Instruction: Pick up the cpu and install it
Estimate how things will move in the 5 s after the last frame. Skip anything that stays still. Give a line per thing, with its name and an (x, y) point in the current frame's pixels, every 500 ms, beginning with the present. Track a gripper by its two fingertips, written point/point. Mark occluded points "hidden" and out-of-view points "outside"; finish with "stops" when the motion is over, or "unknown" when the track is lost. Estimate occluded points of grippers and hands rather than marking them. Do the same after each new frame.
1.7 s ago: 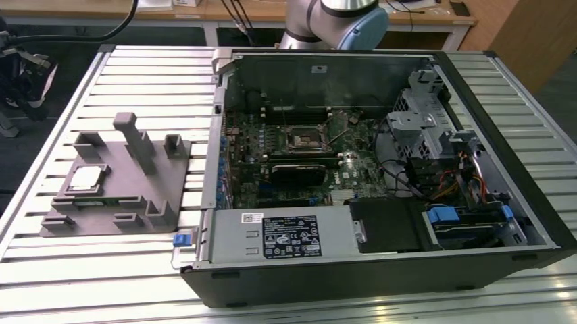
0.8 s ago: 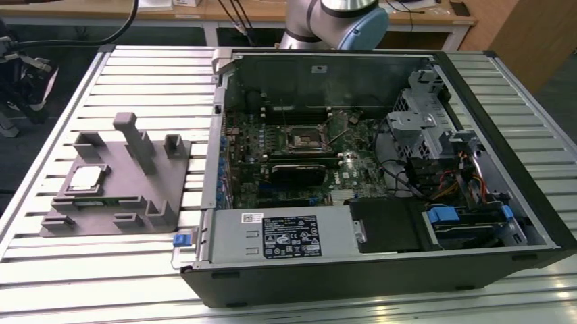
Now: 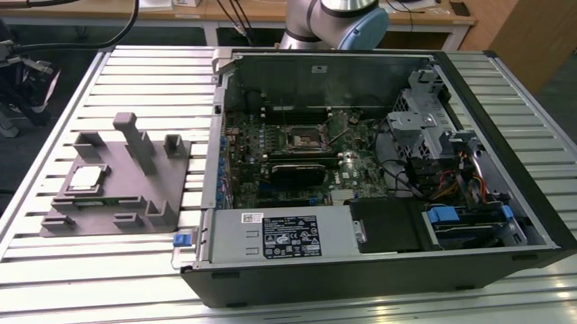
gripper: (57, 136)/(57, 136) (58, 137)/(58, 137) (59, 138)/(58, 138) (61, 142)/(58, 142) (69, 147)/(52, 147) (78, 150)/(48, 150) (86, 153)/(45, 153) (90, 154)/(44, 154) (91, 155)/(45, 155) (92, 157)/(47, 157) (95, 160)/(50, 160)

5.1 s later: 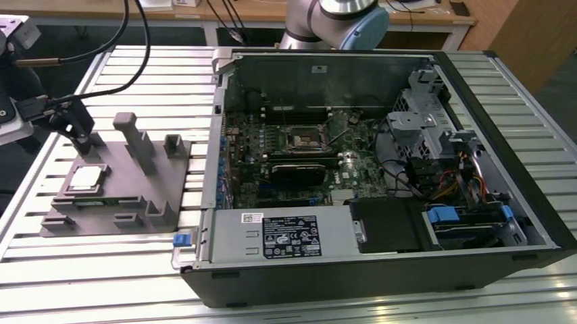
gripper: (95, 160)/(51, 161) (97, 162)/(53, 162) (98, 164)/(54, 164) (99, 164)/(55, 164) (100, 165)/(57, 165) (101, 167)/(59, 167) (103, 169)/(60, 169) (104, 170)/(62, 170) (105, 171)/(63, 171) stops

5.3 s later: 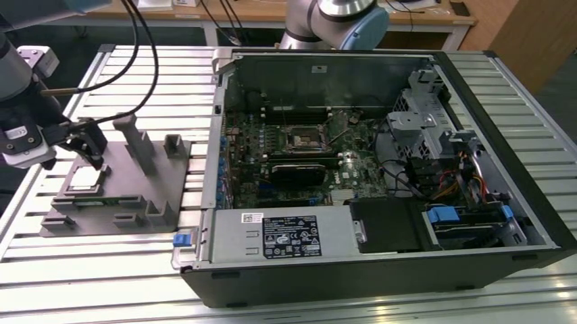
gripper: (107, 174)/(66, 175) (109, 176)/(67, 176) (109, 177)/(68, 179) (111, 179)/(70, 180) (112, 180)/(72, 181) (113, 182)/(74, 183) (112, 184)/(77, 184) stops

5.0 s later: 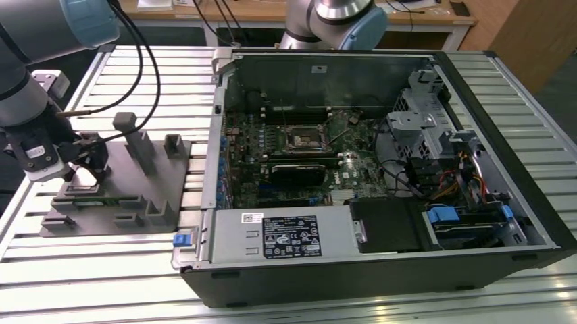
silver square CPU: (87, 177) (87, 177) (86, 177) (85, 176) (83, 174) (82, 173) (80, 172) (77, 169) (75, 166) (72, 164) (71, 161)
gripper: (108, 184)/(81, 184) (108, 184)/(81, 184) (108, 184)/(82, 184) (107, 184)/(83, 184) (107, 184)/(83, 184) (105, 182)/(82, 183) (103, 180)/(79, 180) (100, 176)/(76, 176) (98, 173)/(73, 173) stops

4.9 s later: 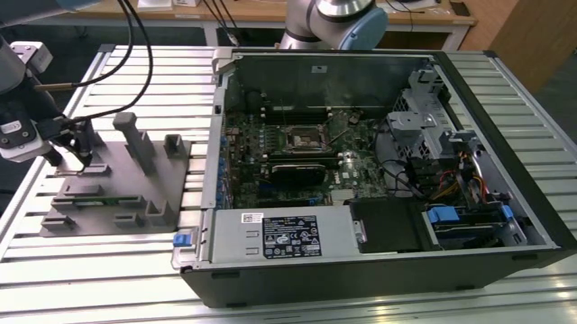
silver square CPU: (71, 162) (69, 159) (68, 157) (67, 157) (65, 155) (64, 153) (63, 152) (62, 151) (60, 149) (59, 147) (56, 145)
gripper: (96, 170)/(71, 171) (94, 167)/(68, 168) (93, 166)/(67, 166) (92, 165)/(66, 165) (91, 164)/(65, 164) (90, 162)/(64, 163) (89, 161)/(63, 162) (88, 161)/(62, 161) (87, 159)/(61, 159) (85, 156)/(58, 157) (83, 154)/(56, 155)

